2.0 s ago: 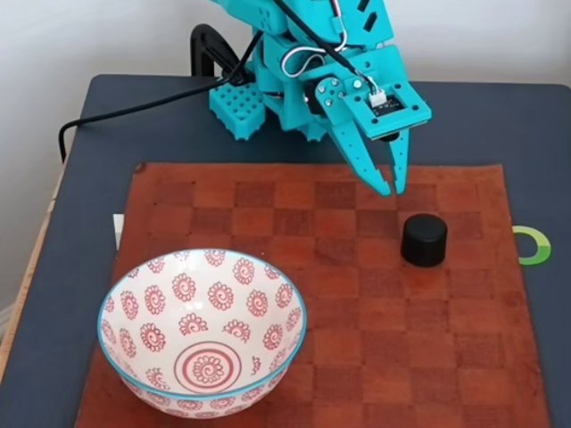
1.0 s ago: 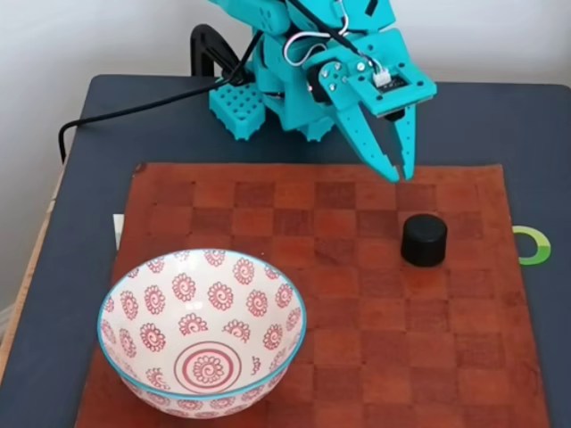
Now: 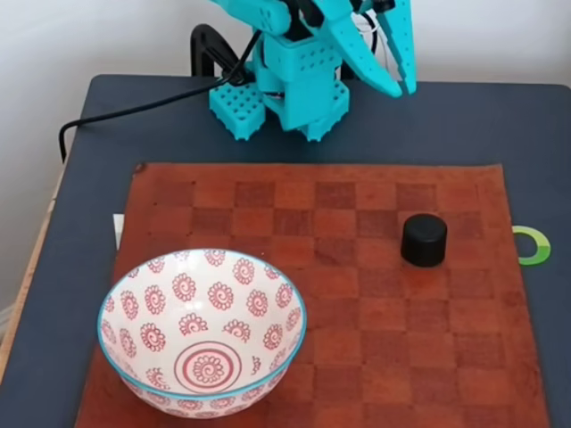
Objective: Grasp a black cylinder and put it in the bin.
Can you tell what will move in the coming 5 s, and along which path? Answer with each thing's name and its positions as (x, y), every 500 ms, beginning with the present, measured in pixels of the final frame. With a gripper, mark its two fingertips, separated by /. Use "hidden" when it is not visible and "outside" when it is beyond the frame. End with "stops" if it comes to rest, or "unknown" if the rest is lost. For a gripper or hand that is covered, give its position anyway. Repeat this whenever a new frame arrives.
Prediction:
black cylinder: (424, 240) (424, 240) (424, 240) (424, 240) (424, 240) (424, 240) (424, 239) (425, 237) (426, 235) (435, 195) (399, 174)
gripper: (407, 92)/(407, 92) (416, 116)/(416, 116) (432, 157)/(432, 157) (447, 175)/(410, 184) (481, 203)/(427, 221) (474, 229)/(417, 247) (459, 240)/(418, 251) (452, 240)/(417, 249) (447, 235)/(416, 242) (465, 197)/(432, 205) (436, 178)/(399, 185)

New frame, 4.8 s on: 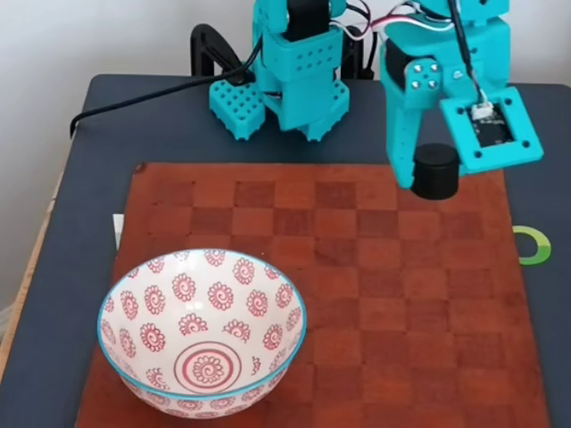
black cylinder: (435, 171) (345, 178) (280, 219) (222, 266) (205, 323) (195, 363) stops
gripper: (459, 174)/(424, 181) (375, 188)/(337, 192) (293, 209)/(252, 209) (261, 285)/(221, 283) (250, 311)/(193, 308) (253, 302)/(216, 300) (291, 233)/(291, 233) (339, 156)/(339, 156) (376, 107)/(376, 107) (373, 107)/(373, 107) (360, 136)/(360, 136)

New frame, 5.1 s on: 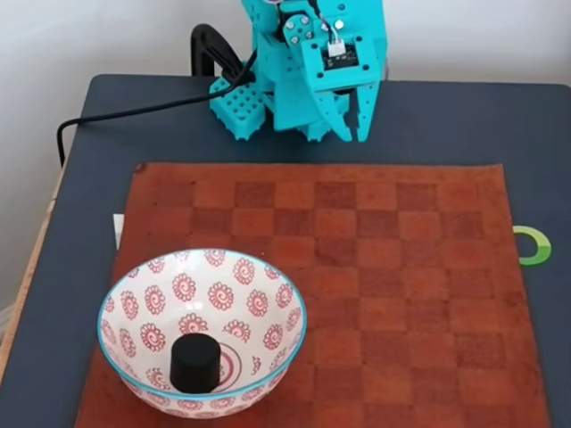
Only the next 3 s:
gripper: (358, 140)/(358, 140) (359, 167)/(359, 167) (356, 173)/(356, 173) (340, 177)/(340, 177) stops

